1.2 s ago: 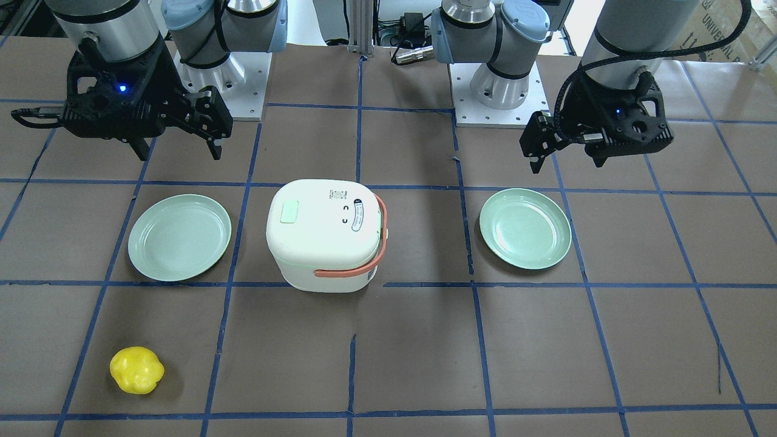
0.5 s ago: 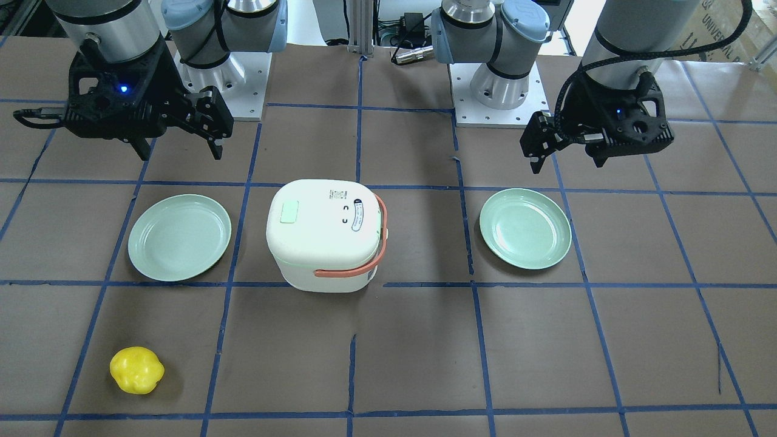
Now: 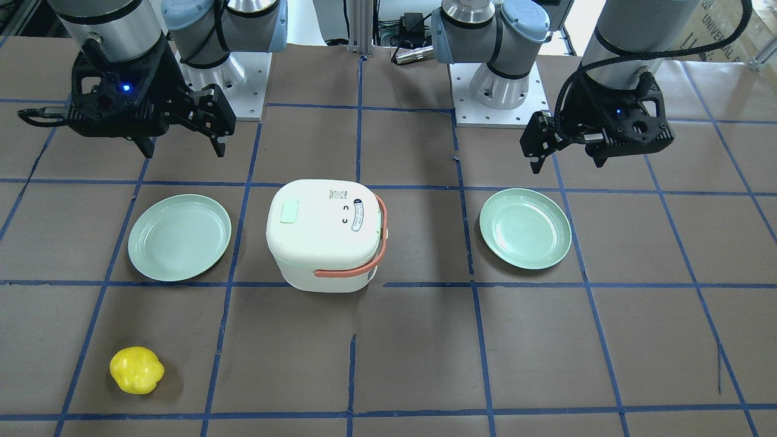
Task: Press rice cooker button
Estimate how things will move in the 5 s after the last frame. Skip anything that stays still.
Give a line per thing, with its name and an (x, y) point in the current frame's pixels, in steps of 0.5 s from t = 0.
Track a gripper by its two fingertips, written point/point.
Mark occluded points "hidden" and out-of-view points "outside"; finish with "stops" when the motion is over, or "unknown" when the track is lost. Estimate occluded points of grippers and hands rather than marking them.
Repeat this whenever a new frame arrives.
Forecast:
robot's right gripper: (218, 149)/(152, 148) (223, 151)/(159, 152) (238, 155)/(204, 156) (263, 168)/(263, 168) (271, 199)/(271, 199) (287, 209)/(287, 209) (287, 211)/(287, 211) (288, 212)/(288, 212) (288, 213)/(288, 213) (288, 208)/(287, 208) (263, 184)/(255, 183)

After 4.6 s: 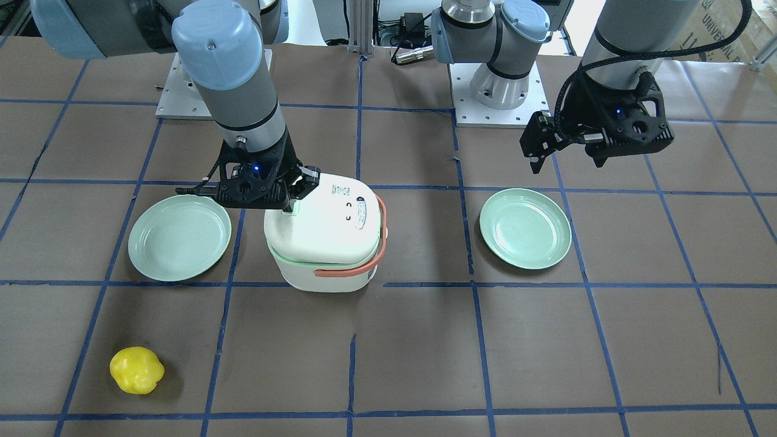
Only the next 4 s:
robot's right gripper: (287, 205)/(285, 204) (250, 179)/(240, 178) (210, 157)/(166, 154) (208, 165)/(142, 161) (209, 176)/(144, 171) stops

